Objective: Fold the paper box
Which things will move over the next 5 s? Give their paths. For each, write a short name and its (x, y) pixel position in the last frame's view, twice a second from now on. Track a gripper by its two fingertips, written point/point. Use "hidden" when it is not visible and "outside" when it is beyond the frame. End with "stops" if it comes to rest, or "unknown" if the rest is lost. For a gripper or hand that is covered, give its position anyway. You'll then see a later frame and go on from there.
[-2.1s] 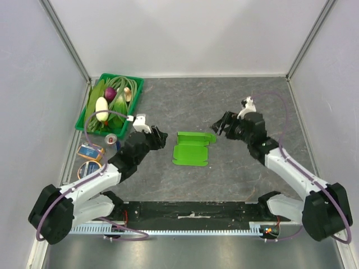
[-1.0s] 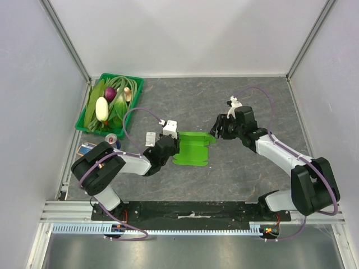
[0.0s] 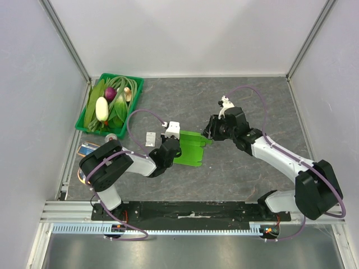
robot's right gripper: (202, 133)/(208, 133) (197, 134)/(203, 134) (196, 134)/(201, 135) (198, 133)/(198, 133) (207, 138)/(210, 139) (213, 147)/(213, 147) (208, 145)/(208, 145) (206, 143)/(206, 143) (199, 141)/(199, 141) (203, 144)/(205, 144) (209, 138)/(212, 136)

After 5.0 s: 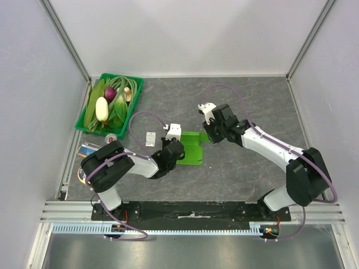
robot's right gripper: (209, 138)/(212, 136) (205, 135)/(209, 131) (206, 135)/(207, 134) (202, 137)/(202, 137) (200, 141)/(203, 141) (223, 131)/(229, 131) (204, 143)/(208, 141) (199, 146)/(203, 143) (200, 141)/(206, 137) (197, 138)/(203, 135) (200, 134)/(200, 134)

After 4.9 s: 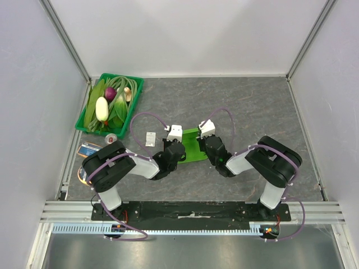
robot's right gripper: (200, 135)/(200, 135) (199, 132)/(199, 132) (202, 142)/(216, 141) (208, 140)/(220, 137) (198, 142)/(207, 137) (192, 140)/(205, 132) (214, 142)/(221, 140) (204, 143)/(209, 140) (199, 139)/(202, 137) (198, 132)/(201, 131) (196, 128)/(198, 127)

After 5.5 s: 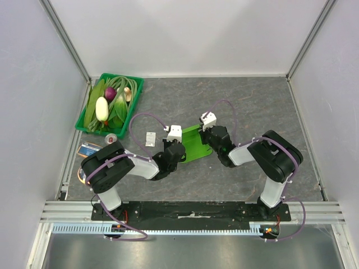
robot's right gripper: (199, 130)/(199, 130) (201, 133)/(201, 133) (204, 138)/(208, 137) (205, 142)/(218, 139) (203, 147)/(211, 143) (201, 137)/(205, 135) (199, 135)/(203, 133) (203, 138)/(208, 136) (206, 139)/(217, 135) (213, 137)/(218, 135) (204, 138)/(206, 137)

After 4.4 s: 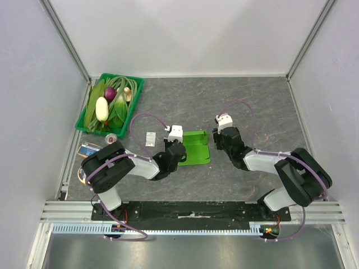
robot's right gripper: (214, 137)/(220, 136) (204, 137)/(206, 136) (204, 140)/(206, 139) (208, 141)/(210, 140) (203, 144)/(204, 144) (199, 141)/(199, 141) (206, 139)/(206, 138) (211, 145)/(214, 144) (205, 142)/(208, 140) (203, 137)/(203, 136) (200, 133)/(202, 131)

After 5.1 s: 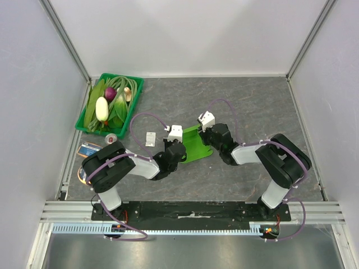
robot's left gripper: (177, 139)/(177, 139) (177, 139)/(177, 139) (175, 138)/(175, 138) (178, 139)/(178, 139) (179, 137)/(179, 137) (180, 133)/(180, 133) (175, 138)/(178, 137) (161, 152)/(170, 151) (163, 143)/(171, 143) (175, 137)/(183, 138) (177, 146)/(183, 146)
robot's right gripper: (200, 132)/(203, 130) (199, 126)/(199, 126) (200, 129)/(200, 129) (204, 132)/(204, 132) (206, 135)/(206, 135) (206, 136)/(206, 136) (205, 136)/(205, 136) (201, 140)/(217, 140) (224, 133)/(241, 134) (215, 139)/(227, 138) (212, 147)/(223, 150)

